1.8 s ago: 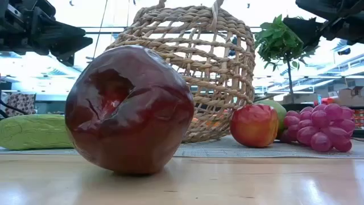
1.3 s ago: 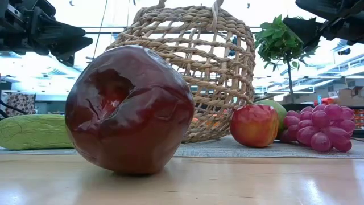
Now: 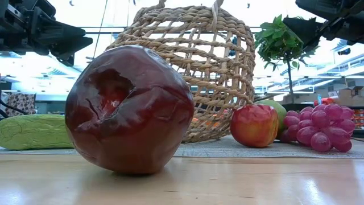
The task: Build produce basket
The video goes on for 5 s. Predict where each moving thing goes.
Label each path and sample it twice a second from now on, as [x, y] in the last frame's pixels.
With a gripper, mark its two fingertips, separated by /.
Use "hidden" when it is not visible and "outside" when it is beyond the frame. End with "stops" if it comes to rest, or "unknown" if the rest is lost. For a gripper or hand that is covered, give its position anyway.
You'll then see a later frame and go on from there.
robot's left gripper: [94, 43]/[87, 35] [94, 42]/[87, 34] [95, 38]/[89, 28] outside outside [99, 25]/[86, 11] [83, 44]/[67, 28] [70, 45]/[48, 29] [56, 90]/[43, 88] [46, 115]/[31, 120] [51, 119]/[39, 123]

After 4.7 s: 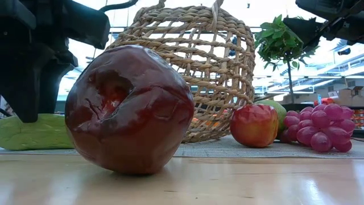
green cucumber: [39, 132] [39, 132] [40, 132] [36, 89] hidden hidden hidden hidden [188, 0] [193, 0] [198, 21]
robot's left gripper: [50, 116]/[35, 120] [51, 123]/[39, 128] [54, 136]/[38, 146] [4, 114]/outside [46, 6]/outside outside outside outside [194, 2]/[191, 8] outside/[198, 6] [213, 20]/[209, 29]

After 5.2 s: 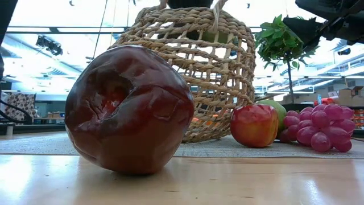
green cucumber: [199, 31] [188, 51] [177, 71] [176, 91] [174, 111] [173, 123] stops
robot's left gripper: [209, 40]/[203, 48] [191, 67]/[182, 72] [182, 84]/[172, 86] [171, 106]/[160, 109] [176, 100]/[161, 109] [193, 43]/[188, 48] [169, 25]/[170, 25] [140, 72]/[142, 72] [133, 96]/[138, 95] [141, 98]/[147, 96] [144, 111]/[150, 110]

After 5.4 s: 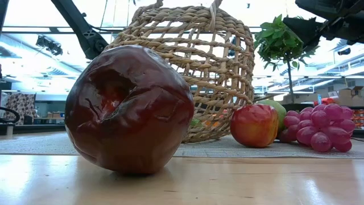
robot's left gripper: [144, 112]/[150, 112] [136, 106]/[139, 108] [142, 96]/[149, 98] [142, 116]/[149, 116] [143, 116]/[148, 116] [141, 107]/[145, 107] [138, 88]/[141, 87] [135, 99]/[142, 99] [138, 113]/[147, 113] [127, 117]/[134, 118] [107, 114]/[112, 113]

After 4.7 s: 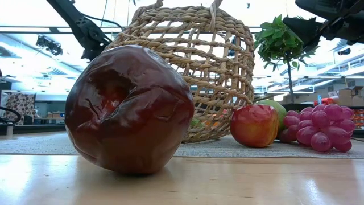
robot's left gripper: [118, 114]/[125, 115] [101, 115]/[105, 114] [97, 113]/[99, 113] [96, 110]/[98, 110] [109, 87]/[112, 85] [139, 32]/[143, 24] outside outside outside outside/[175, 1] outside/[176, 2]

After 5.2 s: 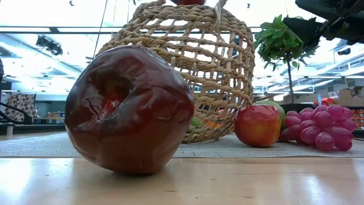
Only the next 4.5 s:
red pear: [188, 0] [187, 1] [186, 1] [187, 1] [189, 1] [189, 1] [188, 1] [188, 2] [186, 25] [184, 47]
robot's left gripper: outside/[176, 3] outside/[177, 2] [183, 1]/outside [177, 7]/outside [175, 7]/outside [175, 7]/outside [177, 7]/outside [180, 5]/outside [181, 26]/[191, 13] [181, 45]/[188, 36]

